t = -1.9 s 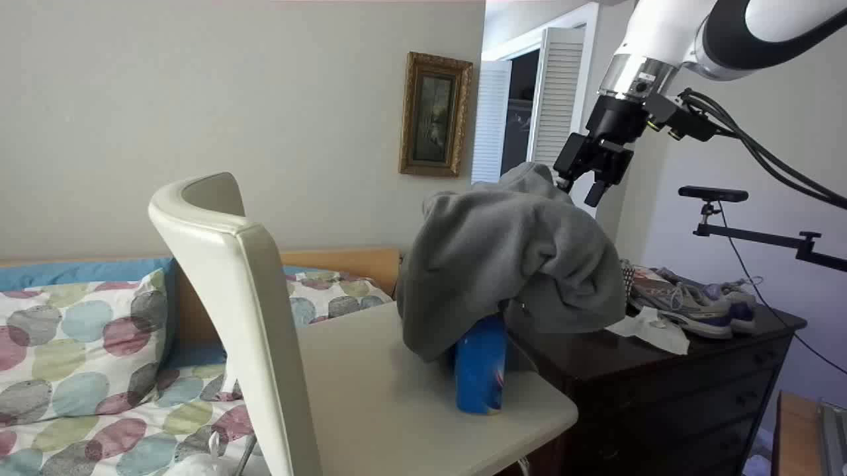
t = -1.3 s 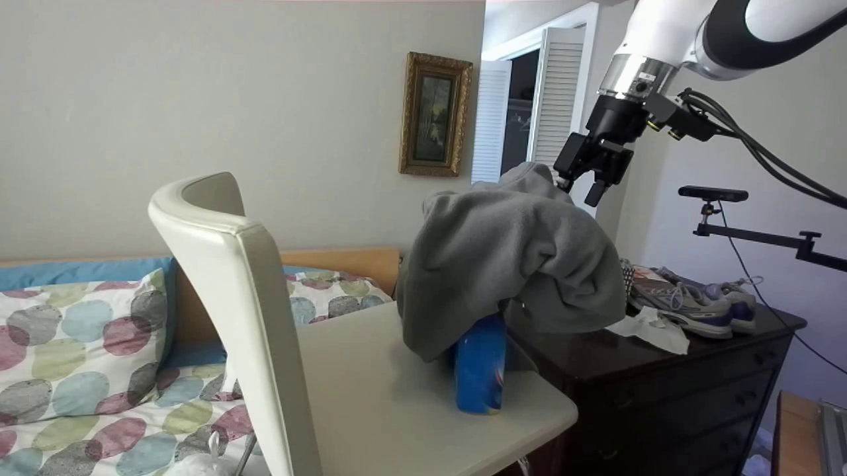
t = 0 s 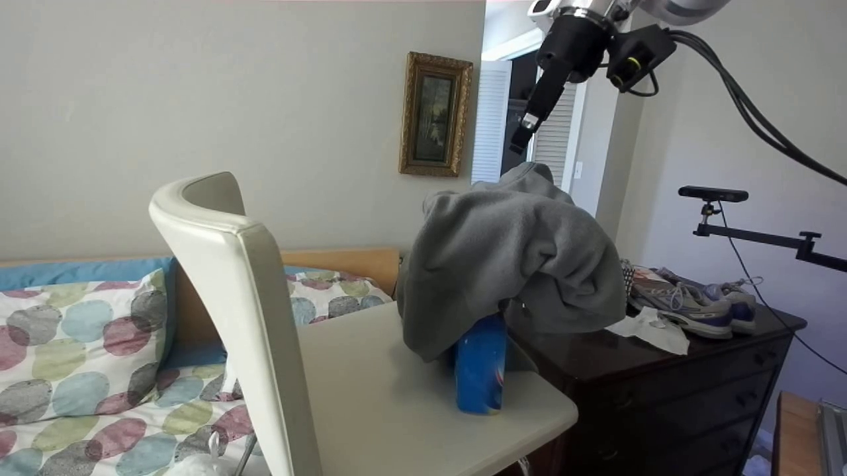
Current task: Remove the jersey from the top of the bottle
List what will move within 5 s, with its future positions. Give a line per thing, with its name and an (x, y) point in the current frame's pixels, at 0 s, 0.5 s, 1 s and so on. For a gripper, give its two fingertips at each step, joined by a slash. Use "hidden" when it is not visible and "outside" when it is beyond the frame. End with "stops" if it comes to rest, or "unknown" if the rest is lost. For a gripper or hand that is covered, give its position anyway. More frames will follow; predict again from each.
grey jersey: (506, 263) (506, 263) (505, 264) (504, 264) (503, 256) (504, 224) (504, 193) (499, 167) (478, 192) (453, 229) (442, 254)
gripper: (515, 153)/(516, 147) (528, 167)/(534, 156) (529, 177)/(533, 166) (521, 204)/(522, 198) (517, 202)/(517, 199) (508, 161)/(508, 159) (471, 41)/(471, 37) outside (413, 36)/(410, 33) (378, 120)/(375, 120) (379, 181)/(376, 182)

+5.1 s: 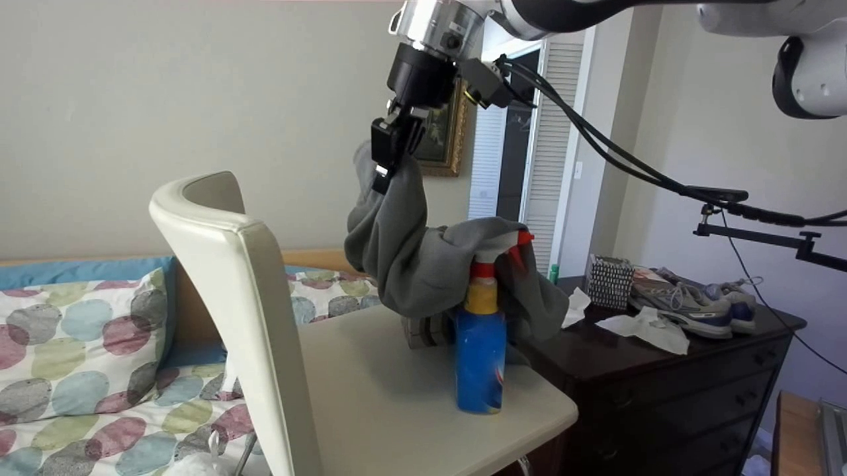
grey jersey: (442, 257) (450, 276) (451, 291) (427, 326) (420, 337) stops
gripper: (382, 189)/(380, 189) (406, 249)/(405, 251) (429, 317)/(429, 320) (425, 261)/(424, 274) (488, 142)/(499, 160) (509, 158)/(528, 190) (510, 170)/(530, 204) (491, 189)/(510, 224) (494, 205)/(511, 237) (497, 226)/(504, 239) (493, 226)/(499, 236)

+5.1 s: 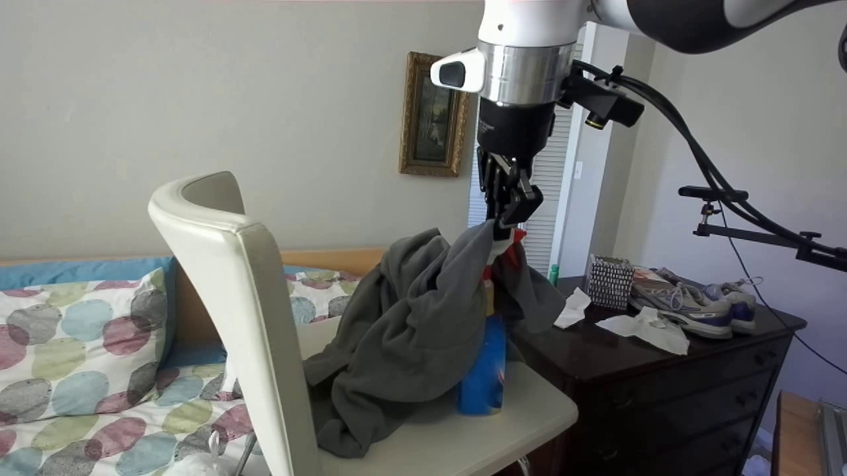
grey jersey: (420, 337) (420, 337) (420, 337) (420, 337) (419, 331) (415, 312) (411, 309) (409, 323) (406, 336) (405, 345) (405, 345)
gripper: (493, 226)/(499, 236) (490, 209)/(505, 235) (492, 211)/(502, 229) (498, 225)/(498, 226) (487, 212)/(487, 213) (438, 131)/(438, 131) (406, 180)/(406, 180) (401, 261)/(401, 261) (394, 297)/(397, 304) (435, 186)/(455, 215) (490, 148)/(514, 169)

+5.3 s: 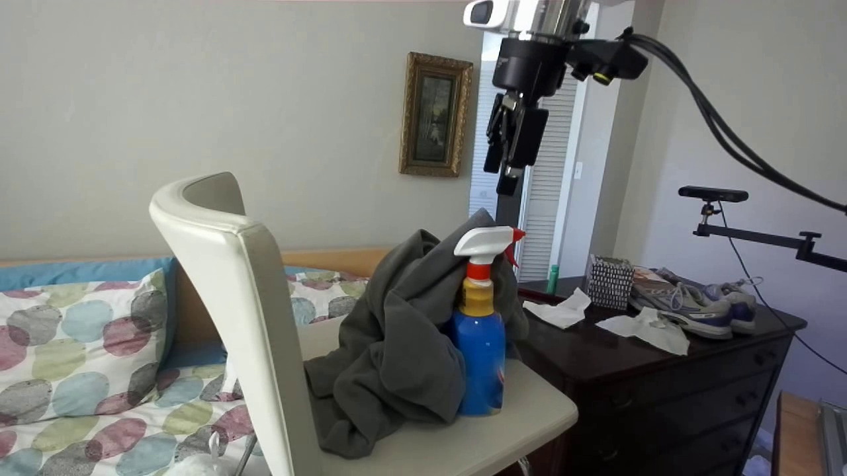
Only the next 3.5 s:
grey jersey: (405, 345) (405, 345) (406, 342) (412, 323) (409, 332) (403, 355) stops
gripper: (491, 171)/(503, 192) (482, 211)/(487, 224) (480, 222)/(480, 223) (448, 170)/(448, 171) (418, 193)/(418, 194) (395, 290)/(396, 291) (393, 322)/(394, 323) (398, 297)/(405, 316)

